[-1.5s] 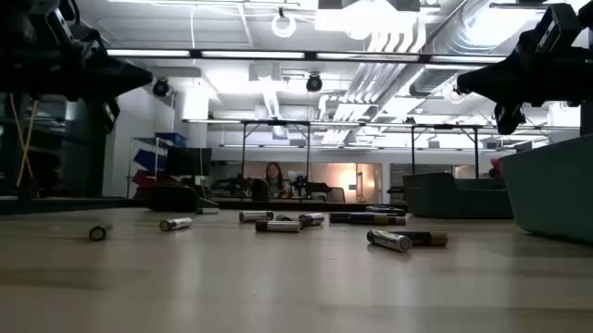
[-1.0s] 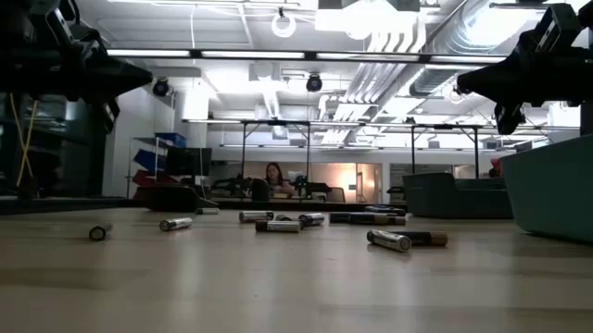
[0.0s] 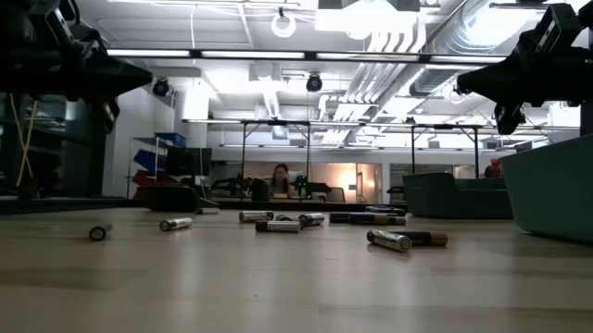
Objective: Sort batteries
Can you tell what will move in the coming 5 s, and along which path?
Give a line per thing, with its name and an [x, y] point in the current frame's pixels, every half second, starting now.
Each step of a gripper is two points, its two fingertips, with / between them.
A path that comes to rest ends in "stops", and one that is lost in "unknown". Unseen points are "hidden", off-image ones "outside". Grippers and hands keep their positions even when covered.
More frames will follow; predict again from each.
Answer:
robot's left gripper: [151, 78]/[151, 78] [151, 78]/[151, 78] [151, 78]/[151, 78] outside outside outside outside outside outside outside outside
robot's right gripper: [458, 82]/[458, 82] [458, 82]/[458, 82] [458, 82]/[458, 82] [458, 82]/[458, 82] [459, 57]/[459, 57] outside outside [377, 29]/[379, 40] [379, 44]/[385, 60] [374, 55]/[381, 69] [374, 56]/[380, 69]

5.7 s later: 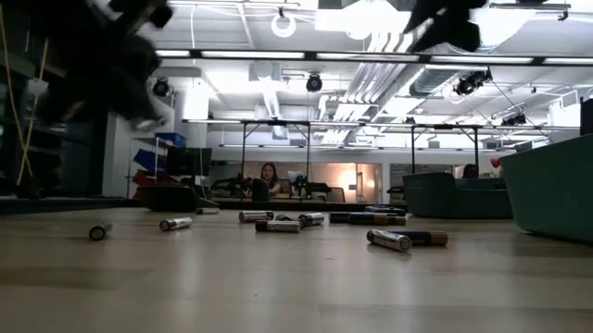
green plastic basket: [565, 190] [565, 190] [537, 189] [455, 187] [350, 185] [314, 185] stops
silver and black battery: [65, 115] [260, 36] [281, 44] [273, 60] [228, 70] [195, 68] [211, 76] hidden hidden hidden hidden
silver and black battery: [100, 231] [100, 231] [100, 231] [100, 231] [100, 231] [100, 231] [100, 231] [100, 231] [100, 231] [100, 231] [100, 183]
silver and black battery: [257, 216] [257, 216] [257, 216] [257, 216] [235, 217] [188, 217] [155, 215] [132, 213] [117, 212] stops
silver and black battery: [278, 226] [278, 226] [278, 226] [276, 226] [252, 229] [201, 236] [156, 242] [136, 244] [157, 241] [174, 240] [169, 240]
silver and black battery: [389, 240] [389, 240] [389, 240] [379, 241] [348, 243] [324, 244] [326, 245] [338, 244] stops
black and copper battery: [351, 217] [351, 217] [351, 217] [351, 217] hidden [170, 215] [133, 213] [111, 213] [96, 212] [88, 211] [88, 211]
robot's left gripper: [157, 128]/[160, 125] [266, 39]/[267, 35] [287, 56]/[288, 53] [288, 53]/[289, 50] [221, 85]/[221, 82] [182, 59]/[182, 56] [247, 76]/[247, 73] [236, 96]/[232, 74] [93, 141]/[38, 130] [135, 212]/[79, 223] [107, 246]/[95, 248]
robot's right gripper: [409, 36]/[415, 54] outside [509, 196]/[509, 196] [340, 171]/[340, 171] [229, 153]/[229, 153] [204, 103]/[204, 103] [335, 78]/[335, 78] [359, 56]/[359, 56] [381, 60]/[381, 60] [386, 55]/[386, 55] [415, 51]/[415, 51]

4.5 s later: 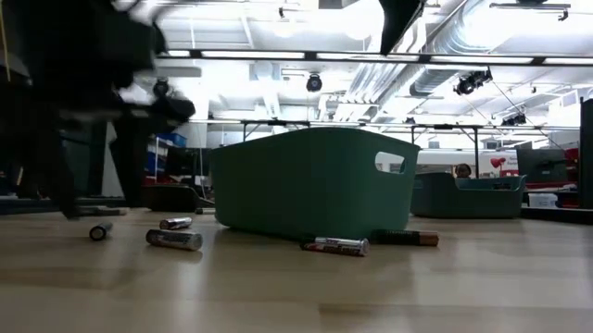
dark teal plastic tray: [464, 196] [464, 196] [464, 196] [454, 196] [440, 196] [426, 197] [412, 197] stops
silver and black battery: [100, 231] [100, 183] [100, 134] [161, 64] [204, 36] [262, 52] [320, 67] hidden hidden hidden hidden
robot's left gripper: [135, 212]/[79, 223] [107, 246]/[95, 248] [114, 133]/[114, 133] [181, 43]/[181, 42] [209, 36]/[209, 35] [246, 37]/[247, 36] [317, 62]/[317, 62] [368, 82]/[377, 75] [238, 106]/[247, 98] [111, 182]/[125, 186] [117, 212]/[131, 217]
robot's right gripper: [386, 55]/[386, 55] [415, 51]/[415, 51] [436, 131]/[436, 131] [433, 200]/[433, 200] [400, 208]/[400, 208] [343, 168]/[343, 168] [390, 53]/[390, 53] [416, 29]/[416, 29] [416, 45]/[416, 45] [407, 56]/[407, 56] [402, 64]/[402, 64]

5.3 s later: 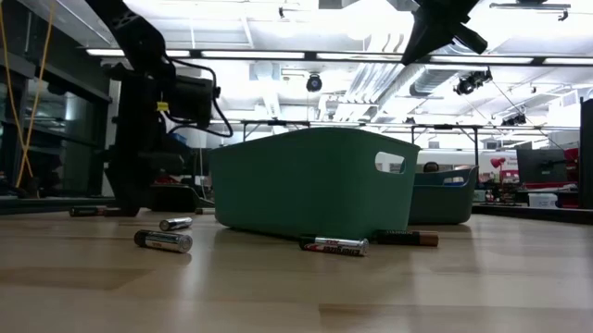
silver and black battery: [118, 213] [245, 118] hidden hidden hidden hidden hidden hidden hidden hidden hidden
black and copper battery: [88, 211] [88, 211] [88, 211] [88, 211] [88, 211] [118, 205] [266, 125] [352, 95] hidden hidden hidden
robot's left gripper: [121, 222]/[125, 224] [250, 113]/[251, 112] [360, 83]/[365, 78] [257, 108]/[265, 100] [71, 194]/[85, 198] [92, 220]/[98, 221] [279, 101]/[281, 98] [375, 90]/[384, 79] [302, 94]/[306, 78] [200, 95]/[207, 79] [192, 82]/[199, 65]
robot's right gripper: [403, 64]/[403, 64] [404, 63]/[404, 63] [404, 63]/[404, 63] [405, 64]/[405, 64] [404, 63]/[404, 63] [403, 63]/[403, 63] [403, 62]/[403, 62] [402, 62]/[402, 62] [405, 57]/[405, 57] [580, 49]/[579, 57] [440, 234]/[434, 230]

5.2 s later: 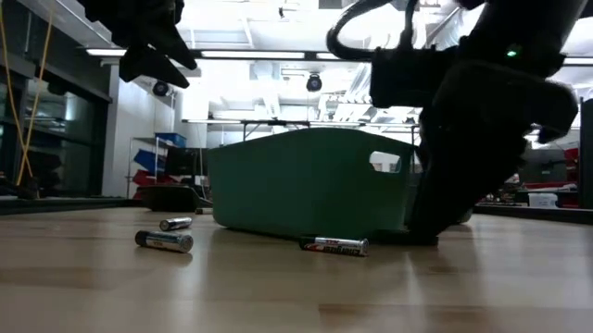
silver and black battery: [176, 224] [176, 224] [176, 224] [176, 224] [176, 224] [176, 224] [148, 220] [173, 171] [226, 99] hidden hidden
silver and black battery: [208, 211] [208, 211] [208, 211] [208, 211] [208, 211] [208, 211] [208, 211] [208, 211] [208, 211] [208, 211] [219, 192]
black and copper battery: [405, 238] [466, 218] hidden hidden hidden hidden hidden hidden hidden hidden hidden
robot's left gripper: [189, 85]/[196, 68] [181, 82]/[185, 65] [195, 71]/[202, 54] [219, 105]/[226, 82] [164, 186]/[180, 174] [155, 242]/[173, 239] [125, 241]/[128, 243] [114, 173]/[114, 173] [267, 115]/[270, 110] [226, 124]/[234, 125] [202, 201]/[211, 203]
robot's right gripper: [411, 243]/[410, 236] [475, 218]/[474, 218] [424, 99]/[426, 100] [387, 100]/[398, 108] [391, 101]/[402, 108] [390, 101]/[401, 108] [389, 101]/[401, 108] [391, 101]/[402, 109] [388, 100]/[401, 109] stops

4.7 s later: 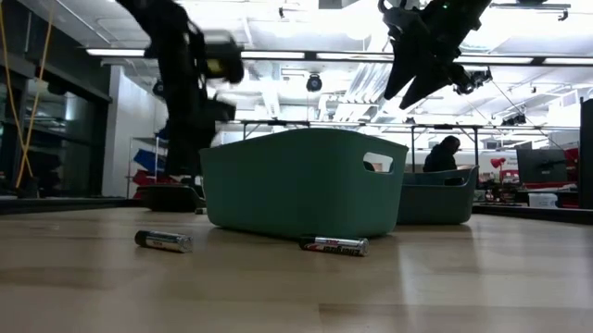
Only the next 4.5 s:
green plastic basket: [303, 184] [303, 184] [303, 184] [303, 184] [303, 184] [302, 184] [296, 182] [290, 181] [288, 177] [290, 182]
silver and black battery: [208, 211] [226, 179] [245, 147] [268, 105] hidden hidden hidden hidden hidden hidden
robot's left gripper: [197, 175]/[206, 175] [203, 214]/[212, 217] [213, 184]/[214, 184] [263, 118]/[263, 115] [237, 129]/[243, 123] [235, 207]/[249, 198] [212, 226]/[218, 228] [215, 189]/[216, 189] [254, 108]/[255, 106] [244, 118]/[258, 105]

